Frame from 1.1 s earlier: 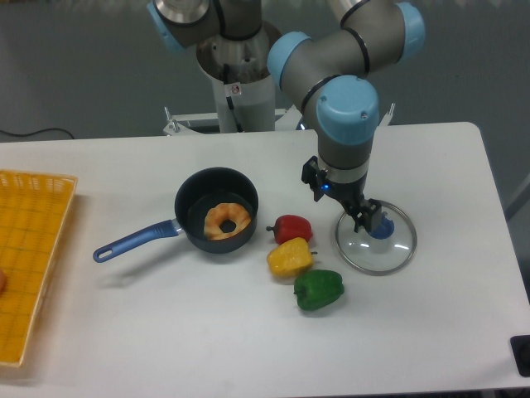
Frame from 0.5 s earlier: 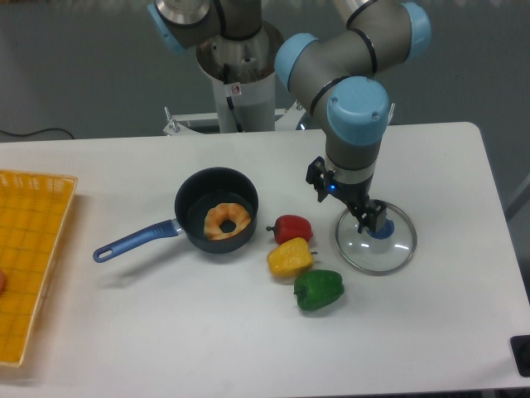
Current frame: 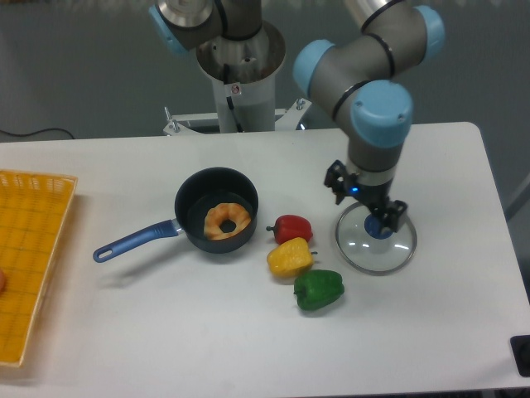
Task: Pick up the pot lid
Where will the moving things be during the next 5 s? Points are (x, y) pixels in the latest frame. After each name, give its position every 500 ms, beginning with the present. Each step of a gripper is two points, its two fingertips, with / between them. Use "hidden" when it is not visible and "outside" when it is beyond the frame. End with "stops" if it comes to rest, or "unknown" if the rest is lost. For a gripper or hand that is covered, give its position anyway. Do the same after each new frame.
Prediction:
gripper: (377, 230)/(339, 203) (411, 216)/(371, 192) (407, 216)/(371, 188) (405, 220)/(370, 194) (404, 227)/(369, 202) (401, 232)/(365, 207) (400, 236)/(366, 211) (400, 237)/(365, 213) (399, 241)/(365, 216) (397, 242)/(363, 217) (393, 242)/(364, 220)

